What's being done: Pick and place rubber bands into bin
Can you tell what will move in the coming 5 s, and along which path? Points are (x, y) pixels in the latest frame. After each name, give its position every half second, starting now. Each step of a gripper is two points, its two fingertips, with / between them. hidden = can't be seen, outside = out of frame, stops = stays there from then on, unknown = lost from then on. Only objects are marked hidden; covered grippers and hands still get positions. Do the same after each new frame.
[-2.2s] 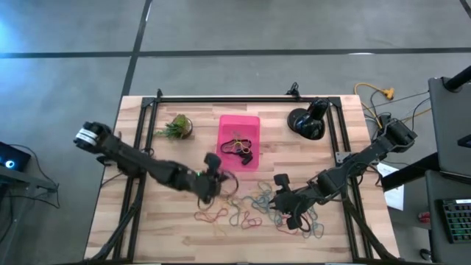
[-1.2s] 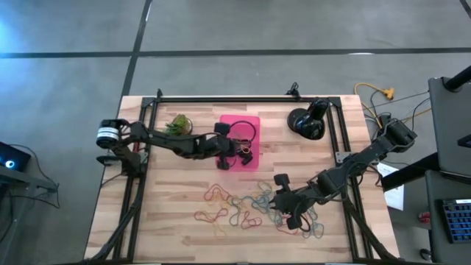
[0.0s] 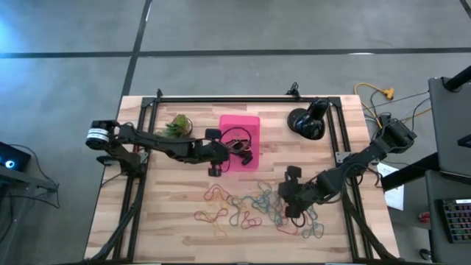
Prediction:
blue rubber band: (265, 191) (265, 191) (265, 191) (265, 191) (265, 191) (265, 191) (265, 191) (264, 191) (263, 191) (252, 176) (245, 149)
robot's left gripper: (226, 150)/(227, 153) (223, 158)/(223, 162) stops
robot's right gripper: (278, 193)/(278, 190) (268, 185)/(268, 182) (262, 183)/(262, 180) (261, 183)/(261, 180) (260, 180)/(261, 178) (261, 180)/(262, 178) (261, 180)/(262, 178) (262, 179)/(262, 179) (260, 179)/(260, 179) (252, 170)/(252, 170) (244, 134)/(244, 134)

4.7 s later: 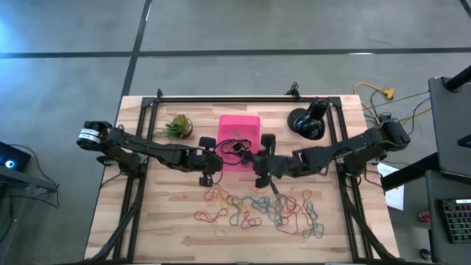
blue rubber band: (245, 166) (245, 135) stops
robot's left gripper: (220, 159)/(220, 163) (219, 159)/(219, 163) (219, 160)/(219, 163) (217, 173)/(216, 177) (218, 182)/(218, 186) (216, 181)/(215, 185) (217, 182)/(216, 186) (215, 186)/(215, 187) (217, 182)/(217, 182) (219, 181)/(219, 181) (214, 184)/(214, 188)
robot's right gripper: (246, 154)/(246, 154) (247, 129)/(247, 129) (242, 141)/(243, 136) (250, 167)/(249, 159) (257, 197)/(255, 189) (260, 204)/(259, 198) stops

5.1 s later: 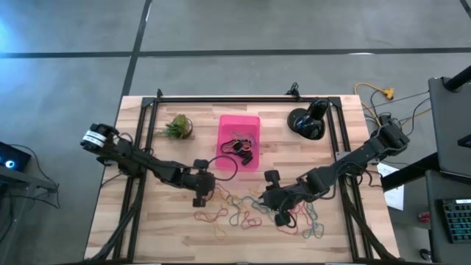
red rubber band: (216, 191) (216, 191) (216, 191) (216, 189) (216, 185) (216, 182) (216, 174) (222, 163) (234, 149) (240, 146) (241, 146)
robot's left gripper: (214, 184)/(214, 189) (211, 185)/(211, 192) (210, 185)/(210, 189) (209, 185)/(209, 185) (209, 176)/(209, 176) (211, 171)/(211, 171) (213, 168)/(213, 168) (219, 159)/(219, 159) (231, 145)/(231, 145) (233, 139)/(233, 139) (234, 142)/(234, 143)

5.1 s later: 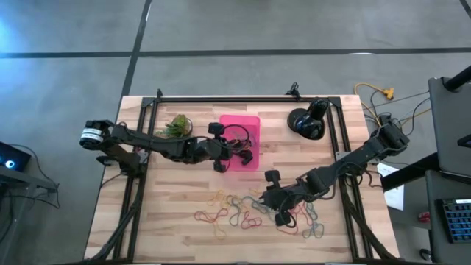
yellow rubber band: (261, 189) (261, 189) (261, 189) (261, 189) (261, 189) (260, 190) (259, 189) (257, 185) (249, 166) (241, 138) (241, 139)
robot's left gripper: (234, 142)/(234, 144) (227, 145)/(228, 151) (214, 150)/(215, 155) (209, 151)/(210, 156) (202, 149)/(203, 154) (202, 152)/(203, 157) (202, 160)/(203, 166) stops
robot's right gripper: (261, 202)/(260, 199) (263, 202)/(263, 198) (258, 202)/(257, 199) (255, 195)/(254, 191) (256, 195)/(255, 189) (255, 194)/(254, 190) (256, 191)/(256, 191) (254, 184)/(254, 184) (247, 163)/(247, 163) (242, 135)/(242, 135) (242, 132)/(242, 131)

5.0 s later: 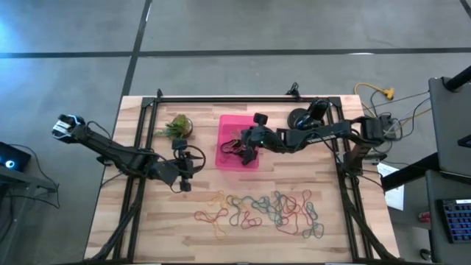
yellow rubber band: (218, 199) (218, 199) (218, 199) (218, 199) (218, 199) (218, 199) (218, 199) (218, 199) (218, 198) (218, 193) (221, 183)
robot's left gripper: (203, 158)/(204, 164) (205, 162)/(205, 168) (213, 186)/(212, 192) (211, 200)/(209, 206) (217, 199)/(216, 205) (216, 198)/(217, 203) (214, 195)/(214, 200) (209, 191)/(210, 197) (207, 196)/(207, 197) (208, 186)/(208, 186) (216, 176)/(216, 176)
robot's right gripper: (242, 132)/(242, 131) (241, 144)/(242, 138) (246, 175)/(245, 168) (260, 201)/(258, 195) (263, 206)/(261, 201) stops

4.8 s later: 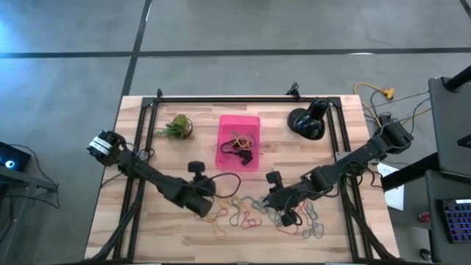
yellow rubber band: (219, 188) (224, 177) (222, 162) (227, 154) (231, 146) stops
robot's left gripper: (212, 179)/(212, 179) (220, 172)/(220, 172) (219, 156)/(219, 156) (228, 138)/(228, 138) (235, 132)/(235, 132) (233, 130)/(233, 134) (226, 152)/(226, 157) (216, 164)/(216, 169) stops

